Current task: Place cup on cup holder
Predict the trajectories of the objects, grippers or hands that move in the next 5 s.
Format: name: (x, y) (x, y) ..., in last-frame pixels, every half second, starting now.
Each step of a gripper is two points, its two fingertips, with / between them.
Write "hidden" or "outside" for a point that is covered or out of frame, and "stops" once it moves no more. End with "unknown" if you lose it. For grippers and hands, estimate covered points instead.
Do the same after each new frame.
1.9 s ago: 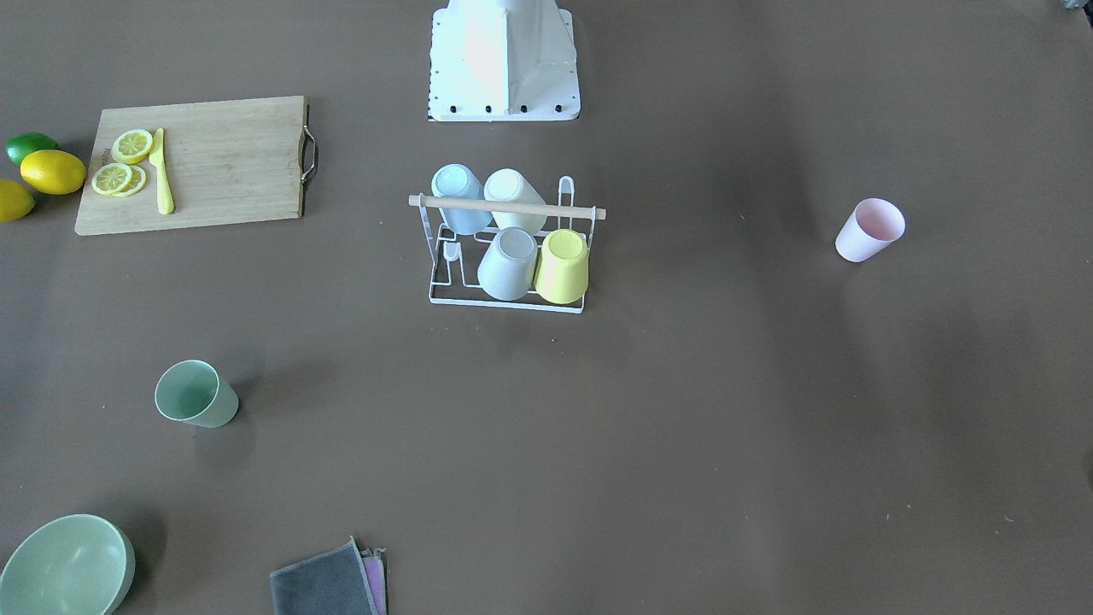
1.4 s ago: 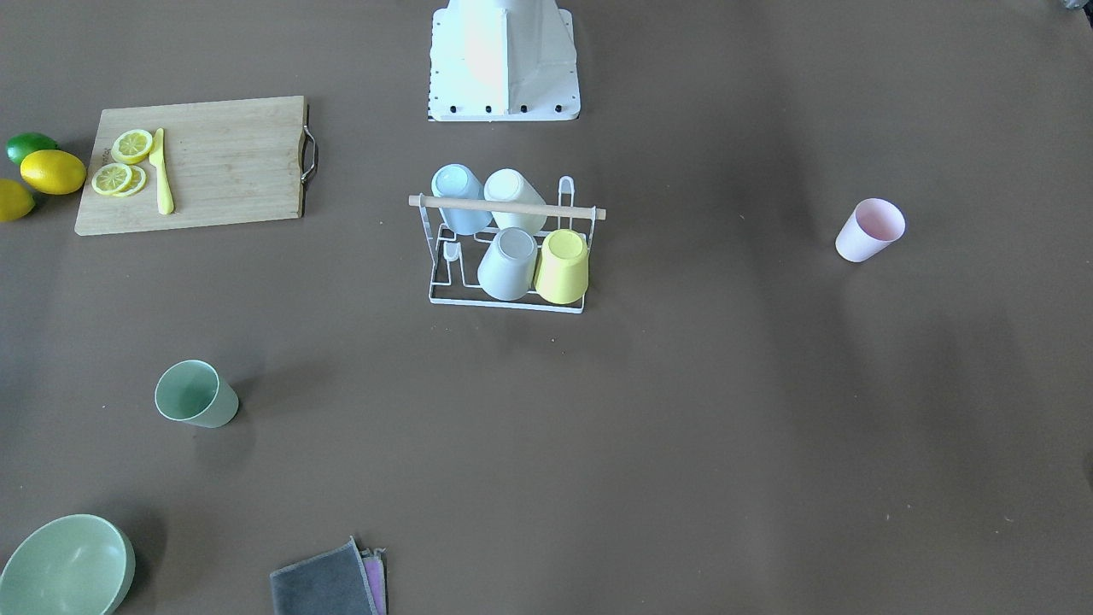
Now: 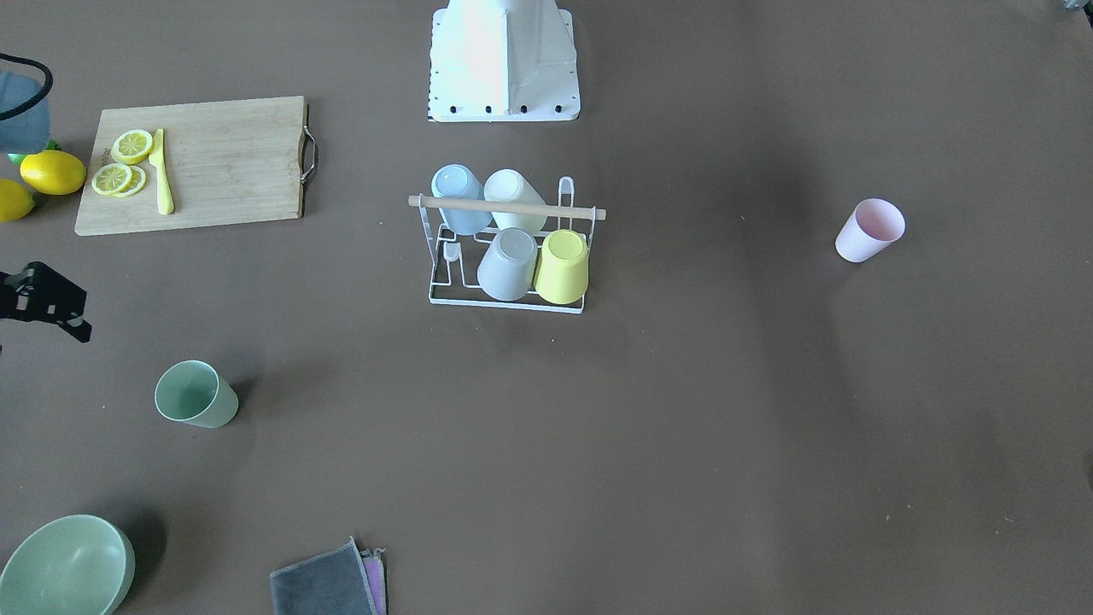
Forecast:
robot's left gripper: outside outside/(1055, 307) (1017, 324)/(944, 315) (955, 293)/(885, 285) (910, 261)/(845, 252) (897, 244)/(837, 227) (899, 243)/(841, 220) (899, 254)/(844, 225) (889, 253)/(838, 222) (895, 250)/(846, 218) (898, 240)/(852, 207)
robot's right gripper: (87, 336)/(3, 356) (174, 350)/(94, 375) (211, 403)/(132, 434) (238, 422)/(163, 459) (238, 425)/(170, 467) (249, 416)/(185, 456) (245, 409)/(183, 450) (249, 395)/(190, 437) (239, 386)/(181, 429) (222, 385)/(181, 418) (211, 395)/(167, 430)

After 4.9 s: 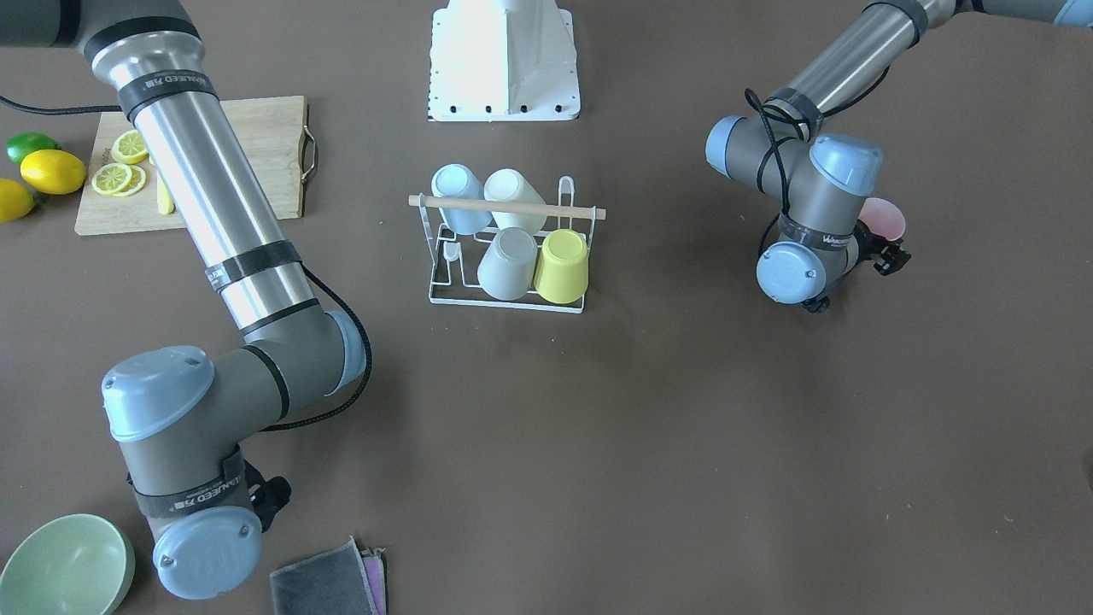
mint green cup: hidden hidden hidden (278, 459) (314, 467) (342, 425) (393, 349) (444, 273) (479, 225) (483, 234) (480, 243)
pink cup: (869, 229) (862, 203) (854, 178) (830, 150) (766, 124) (731, 127) (679, 132) (627, 138) (588, 145) (576, 154) (569, 161)
robot's left gripper: (896, 241)/(850, 209) (907, 228)/(872, 202) (920, 187)/(883, 164) (843, 164)/(807, 139) (773, 146)/(743, 112) (730, 163)/(699, 125) (664, 173)/(629, 136) (619, 171)/(583, 135) (589, 180)/(555, 145) (573, 189)/(540, 154) (573, 192)/(540, 157)
robot's right gripper: (211, 392)/(168, 426) (237, 408)/(190, 450) (260, 426)/(212, 473) (315, 452)/(265, 500) (356, 459)/(304, 507) (386, 414)/(342, 459) (486, 328)/(446, 375) (525, 237)/(496, 290) (510, 201)/(488, 256) (517, 220)/(497, 270) (506, 225)/(488, 274)

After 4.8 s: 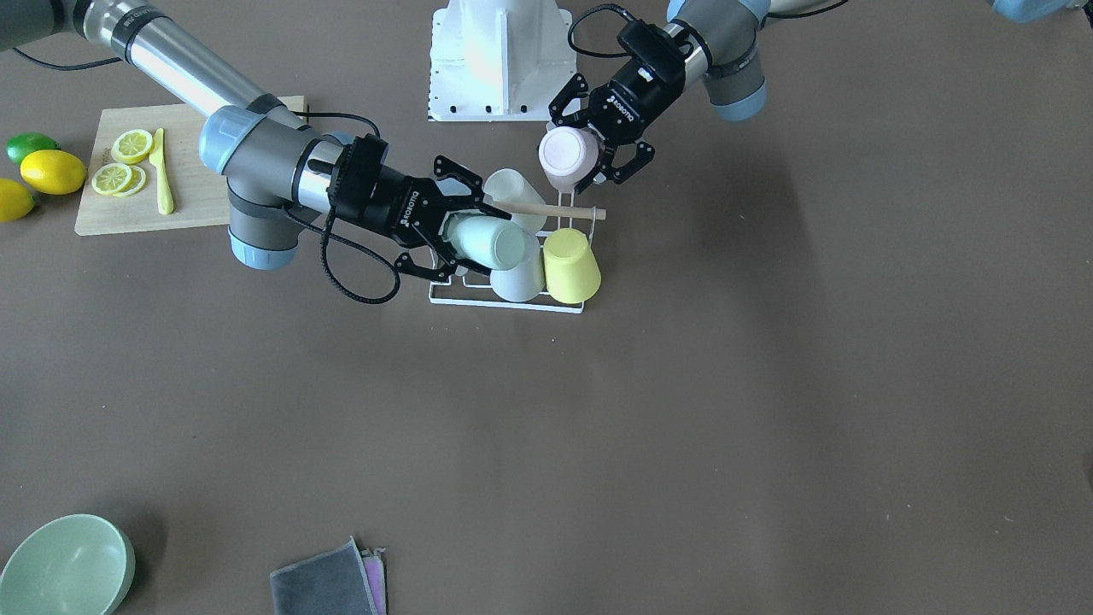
mint green cup: (485, 239) (473, 247) (462, 254) (458, 249) (456, 254) (460, 257) stops
pink cup: (569, 159) (569, 163) (569, 168) (574, 173) (574, 192) (579, 200) (588, 200) stops
light blue cup: (461, 198) (461, 198) (461, 198) (461, 198) (465, 197) (472, 195) (481, 194) stops
robot's left gripper: (573, 190)/(540, 155) (573, 194)/(540, 159) (574, 198)/(541, 165) (580, 205)/(545, 172) (592, 209)/(543, 167) (605, 207)/(557, 165) (597, 169)/(552, 124) (625, 153)/(581, 109) (696, 191)/(650, 152) (804, 238)/(751, 207) (968, 244)/(908, 230)
robot's right gripper: (512, 224)/(493, 273) (495, 230)/(476, 279) (489, 237)/(471, 286) (484, 232)/(467, 280) (472, 224)/(451, 281) (468, 229)/(437, 301) (464, 257)/(405, 331) (420, 247)/(340, 305) (291, 262)/(192, 294) (144, 271)/(38, 286) (54, 263)/outside

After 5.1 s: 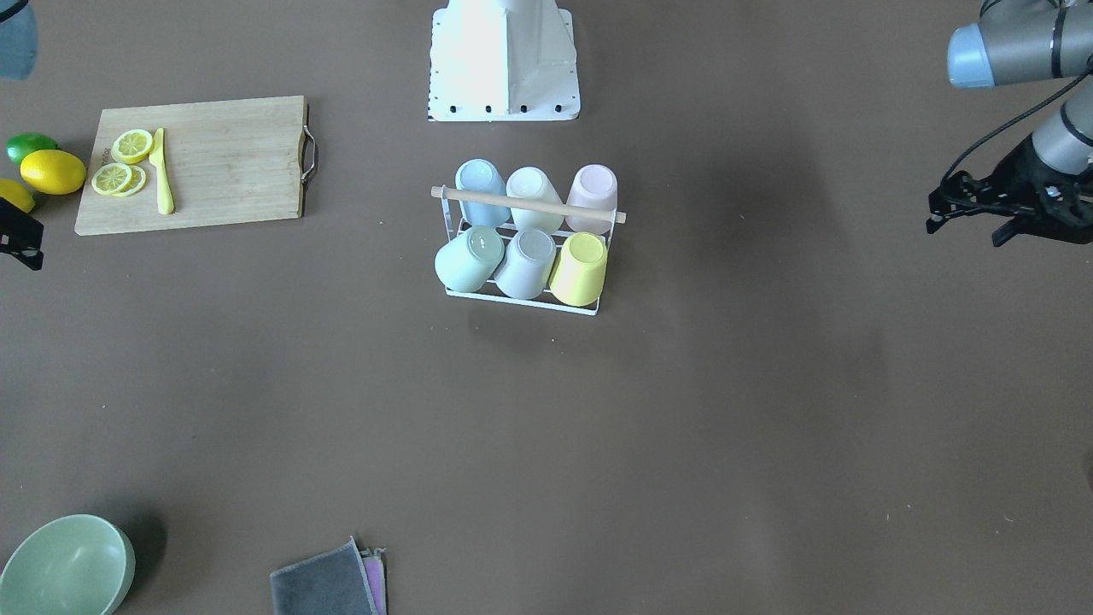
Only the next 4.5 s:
robot's left gripper: (990, 242)/(929, 229) outside/(1060, 204) outside outside outside outside stops
robot's right gripper: (37, 263)/outside outside outside outside outside stops

